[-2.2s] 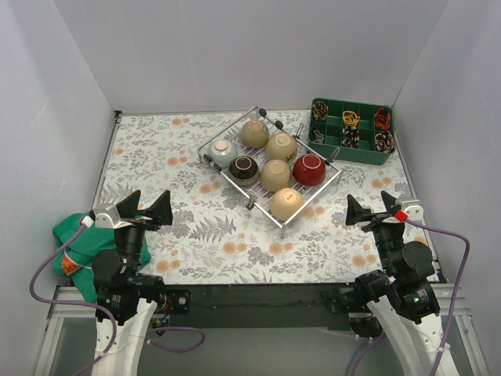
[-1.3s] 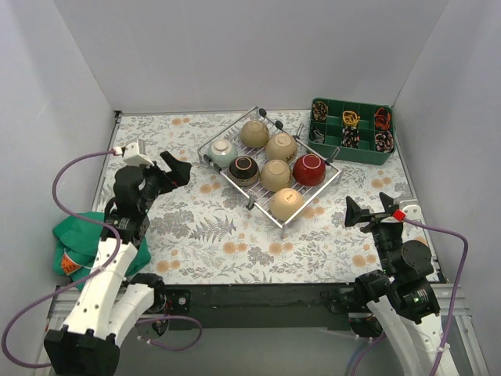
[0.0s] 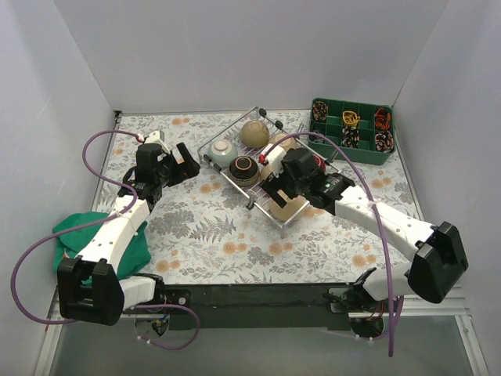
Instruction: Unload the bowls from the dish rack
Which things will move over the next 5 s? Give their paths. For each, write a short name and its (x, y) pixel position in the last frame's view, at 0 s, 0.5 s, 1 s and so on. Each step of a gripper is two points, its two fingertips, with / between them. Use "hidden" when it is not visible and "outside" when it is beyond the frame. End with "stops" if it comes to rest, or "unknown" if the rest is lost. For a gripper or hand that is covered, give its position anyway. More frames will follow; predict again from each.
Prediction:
robot's left gripper: (175, 175)/(199, 165) (173, 175)/(197, 165) (171, 174)/(194, 164) (170, 174)/(194, 164) (170, 174)/(193, 164) (171, 175)/(194, 165) (175, 176)/(198, 167) (177, 176)/(200, 167) (177, 175)/(200, 167) (188, 177)/(213, 174) (218, 161)/(246, 166)
robot's right gripper: (274, 192)/(292, 172) (267, 185)/(280, 162) (266, 189)/(276, 166) (265, 183)/(276, 161) (264, 184)/(277, 163) (265, 171)/(284, 154) (266, 171)/(287, 157) (274, 170)/(297, 159) (288, 177)/(310, 163) (284, 179)/(306, 165) (293, 184)/(319, 174)

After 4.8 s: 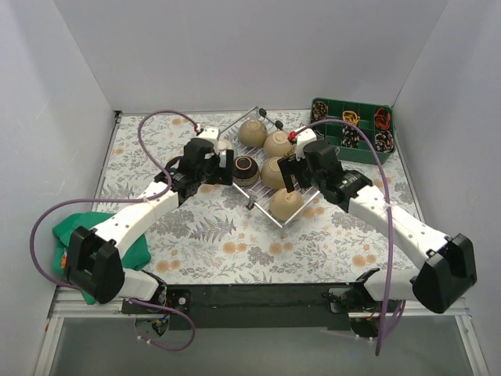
dark patterned bowl: (243, 170) (243, 170) (243, 170) (243, 169) (243, 168) (244, 168) (244, 167) (246, 161) (247, 138) (243, 148) (252, 159)
robot's left gripper: (204, 170)/(231, 173) (230, 161)/(256, 169) (236, 166)/(255, 182) (238, 164)/(254, 182) (239, 162)/(253, 181) (242, 163)/(253, 179) (246, 161)/(257, 175) (247, 155)/(260, 169) (244, 144)/(261, 154) (235, 140)/(256, 140) (242, 154)/(260, 147)
robot's right gripper: (285, 178)/(310, 166) (298, 194)/(324, 185) (301, 203)/(326, 194) (305, 204)/(330, 195) (305, 207)/(331, 199) (306, 208)/(331, 199) (305, 208)/(330, 199) (302, 209)/(326, 199) (294, 206)/(317, 194) (273, 198)/(292, 184) (253, 183)/(268, 167)

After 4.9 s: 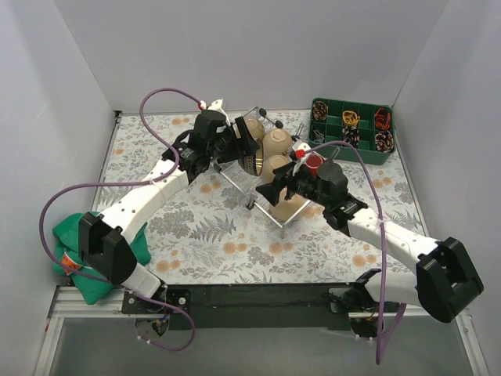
dark patterned bowl: (251, 158) (256, 160) (254, 173) hidden hidden (232, 227) stops
robot's left gripper: (240, 152)/(258, 146) (246, 162)/(262, 155) (231, 153)/(255, 147) (172, 140)/(203, 135) (154, 146)/(184, 141) (153, 146)/(184, 141) (155, 146)/(186, 143) (158, 147)/(188, 143) stops
robot's right gripper: (256, 187)/(272, 171) (249, 177)/(253, 171) (248, 185)/(248, 185) (231, 227)/(231, 227) (232, 244)/(232, 244) (227, 251)/(227, 232) (225, 221)/(232, 193) (255, 163)/(274, 142) (256, 172)/(272, 153) (260, 175)/(275, 157) (261, 174)/(276, 156)

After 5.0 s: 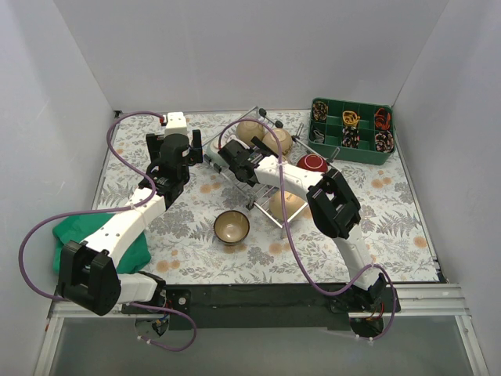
beige bowl with white interior: (277, 171) (277, 171) (277, 171) (278, 171) (279, 170) (277, 167) (275, 162) hidden hidden (272, 163) (264, 171)
robot's left gripper: (161, 148)/(191, 145) (160, 148)/(190, 145) (160, 147)/(191, 144) (160, 147)/(190, 144) (160, 147)/(190, 144) (159, 147)/(189, 144) (158, 147)/(188, 144) (165, 147)/(195, 144) (197, 147)/(224, 150) (222, 153)/(243, 161) (250, 164)/(263, 172)
robot's right gripper: (261, 174)/(276, 156) (260, 173)/(276, 156) (261, 177)/(278, 160) (262, 177)/(278, 161) (264, 175)/(278, 160) (263, 173)/(276, 158) (259, 165)/(272, 152) (260, 153)/(278, 143) (272, 159)/(290, 155) (270, 156)/(284, 154) (264, 162)/(275, 160)

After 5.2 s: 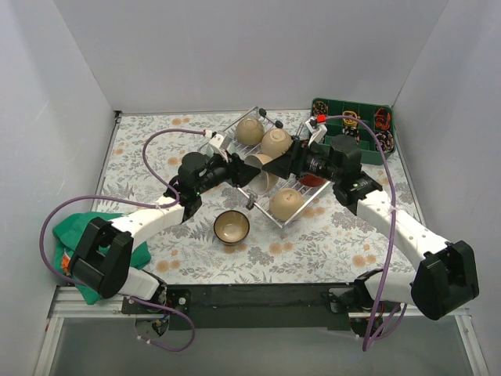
beige bowl with white interior: (261, 173) (255, 177) (229, 183) (201, 191) (204, 195) stops
robot's left gripper: (254, 166)/(260, 169) (252, 169)/(253, 170) (214, 185)/(216, 185) (184, 202)/(186, 201) (190, 205)/(196, 202) (172, 191)/(196, 180) (155, 156)/(182, 148) (146, 156)/(175, 149) stops
robot's right gripper: (264, 165)/(274, 163) (266, 169)/(275, 166) (274, 180)/(289, 171) (286, 185)/(306, 175) (287, 188)/(308, 177) (285, 187)/(306, 175) (280, 163)/(301, 147) (269, 159)/(283, 139) (264, 158)/(275, 137) (265, 156)/(274, 135) (267, 154)/(274, 138)

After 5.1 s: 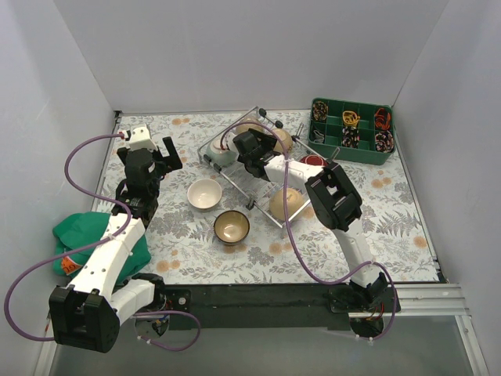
beige bowl with flower motif: (277, 143) (280, 144) hidden (274, 156) (270, 162) (264, 172) (260, 181) (256, 186) (211, 179) (204, 189) (206, 190)
robot's left gripper: (145, 156)/(174, 149) (148, 157)/(177, 151) (157, 157)/(186, 154) (174, 157)/(200, 156) (212, 164)/(234, 166) (236, 163)/(254, 165) (253, 176)/(255, 177) (241, 180)/(242, 180) (191, 183)/(193, 183) (191, 198)/(193, 197) (185, 194)/(202, 189)
robot's right gripper: (267, 154)/(274, 137) (268, 158)/(277, 141) (260, 161)/(274, 145) (264, 157)/(282, 146) (264, 159)/(280, 152) (265, 169)/(277, 163) (266, 173)/(275, 169) (270, 181)/(281, 175) (288, 196)/(305, 188) (292, 201)/(310, 191) (292, 201)/(311, 191)

